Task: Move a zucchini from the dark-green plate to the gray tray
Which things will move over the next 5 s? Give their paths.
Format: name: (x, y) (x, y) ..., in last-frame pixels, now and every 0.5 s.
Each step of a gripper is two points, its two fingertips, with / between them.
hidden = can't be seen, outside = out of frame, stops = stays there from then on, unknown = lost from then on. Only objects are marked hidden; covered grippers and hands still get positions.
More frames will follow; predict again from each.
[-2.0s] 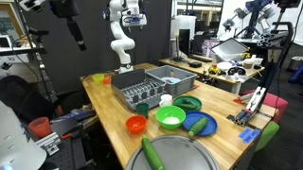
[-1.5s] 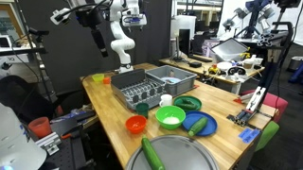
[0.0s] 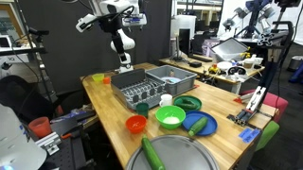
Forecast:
gripper: (124, 61)/(122, 53) (141, 65)/(138, 56) (162, 72)/(158, 62) (166, 72)/(162, 62) (166, 72)/(163, 62) (176, 81)/(173, 71) (182, 90)/(180, 80) (180, 99)/(180, 89) (179, 101)/(180, 91) (180, 100)/(182, 91) (183, 104)/(186, 94)

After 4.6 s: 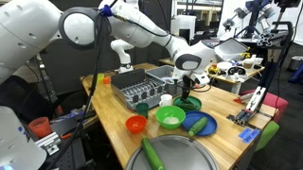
dark green zucchini: (186, 107) (186, 107) (186, 107) (186, 107) (186, 107) (186, 107) (191, 103) (196, 99) (194, 99) (187, 98) (185, 100)
gripper: (181, 100)/(183, 90) (182, 106)/(186, 96) (182, 109)/(187, 101) (183, 111)/(187, 104) (184, 108)/(186, 105) (185, 108)/(186, 105) (191, 103)/(192, 100) (196, 101)/(197, 98) (192, 99)/(195, 96) (184, 99)/(187, 96) (183, 99)/(186, 95)

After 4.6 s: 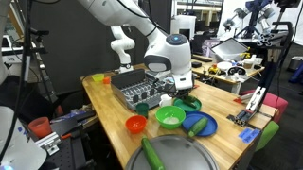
dark green zucchini: (185, 98) (185, 101) (184, 104) (184, 108) (180, 124) (178, 137) (180, 144) stops
gripper: (183, 99)/(186, 95) (183, 99)/(186, 95) (185, 102)/(188, 99) (182, 109)/(186, 106) (178, 123)/(183, 120) (174, 135)/(180, 133) (176, 145)/(182, 144) (177, 144)/(185, 143) (174, 139)/(192, 137) (177, 115)/(196, 108) (168, 99)/(183, 88)

